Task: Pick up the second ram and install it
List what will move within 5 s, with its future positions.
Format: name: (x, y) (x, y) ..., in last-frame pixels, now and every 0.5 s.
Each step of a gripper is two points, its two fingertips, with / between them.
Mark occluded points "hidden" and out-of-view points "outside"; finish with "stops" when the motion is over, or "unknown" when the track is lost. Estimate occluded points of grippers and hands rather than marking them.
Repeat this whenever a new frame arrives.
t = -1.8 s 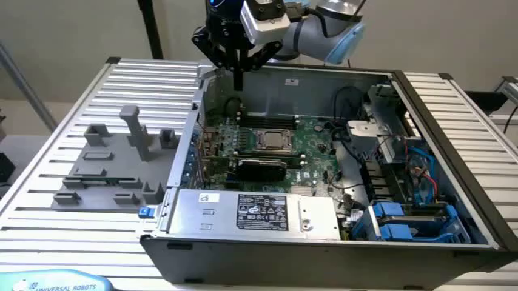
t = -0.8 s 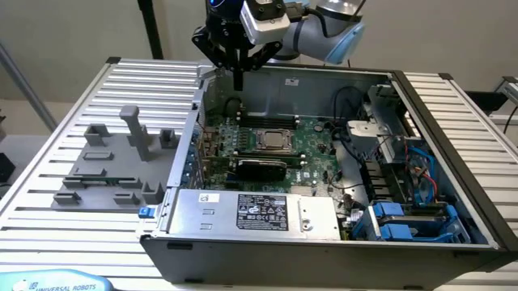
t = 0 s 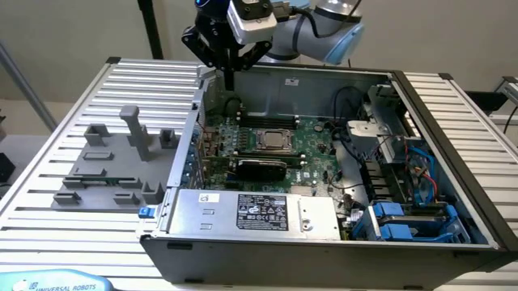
gripper: (232, 86)/(231, 86) (218, 86)/(217, 86) (204, 86)/(203, 86) (190, 87)/(189, 87) (175, 87)/(175, 87) (160, 88)/(160, 88) (149, 88)/(149, 88) (142, 88)/(142, 88) (135, 89)/(135, 89) (129, 89)/(128, 89) (122, 89)/(122, 89)

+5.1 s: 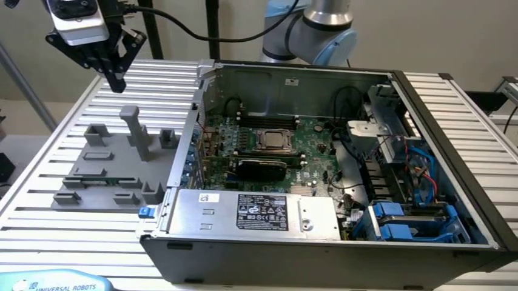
gripper: (121, 89)/(120, 89) (115, 89)/(114, 89) (102, 90)/(102, 90) (88, 92)/(88, 92) (77, 96)/(76, 96) (72, 102)/(72, 102) (71, 106)/(71, 106) stops

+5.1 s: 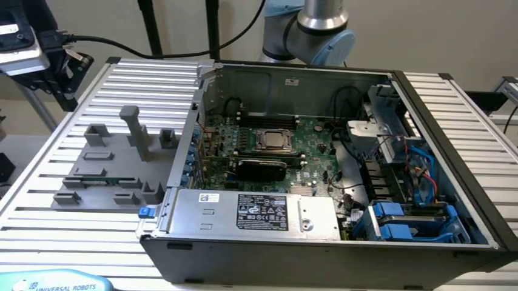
gripper: (71, 108)/(71, 108) (71, 109)/(71, 109) (71, 110)/(71, 110) (71, 111)/(71, 111) (71, 113)/(71, 113) (71, 114)/(71, 114) (71, 115)/(71, 115) (71, 117)/(71, 117) (71, 118)/(71, 118) stops

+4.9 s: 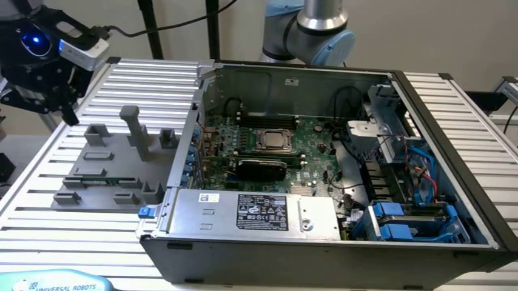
gripper: (72, 122)/(71, 122) (72, 123)/(72, 123) (72, 125)/(72, 125) (73, 126)/(72, 126) (73, 128)/(73, 128) (74, 130)/(74, 130) (76, 132)/(75, 132) (77, 133)/(77, 133) (79, 133)/(79, 133) stops

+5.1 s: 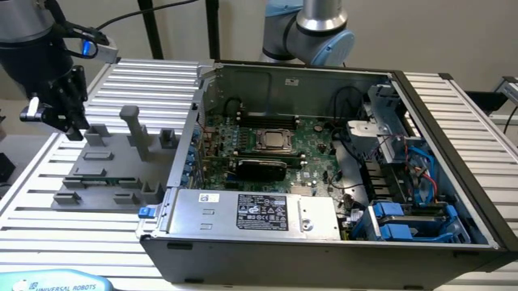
gripper: (82, 129)/(77, 138) (84, 130)/(77, 141) (86, 134)/(80, 145) (88, 138)/(82, 149) (89, 142)/(83, 153) (90, 147)/(85, 158) (91, 152)/(86, 163) (94, 156)/(88, 167) (96, 159)/(91, 170) (99, 162)/(94, 173) (101, 165)/(96, 176)

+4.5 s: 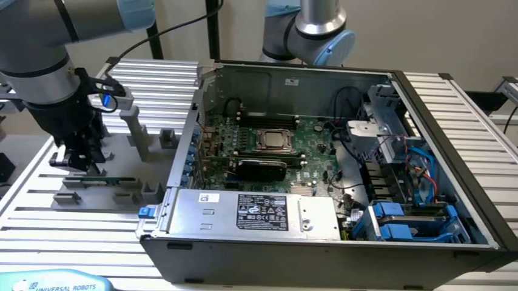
gripper: (99, 162)/(94, 173) (101, 165)/(96, 176) (102, 168)/(98, 179) (104, 171)/(99, 182) (106, 173)/(101, 185) (107, 175)/(102, 186) (107, 175)/(103, 186) (107, 176)/(103, 187) (107, 178)/(104, 185) stops

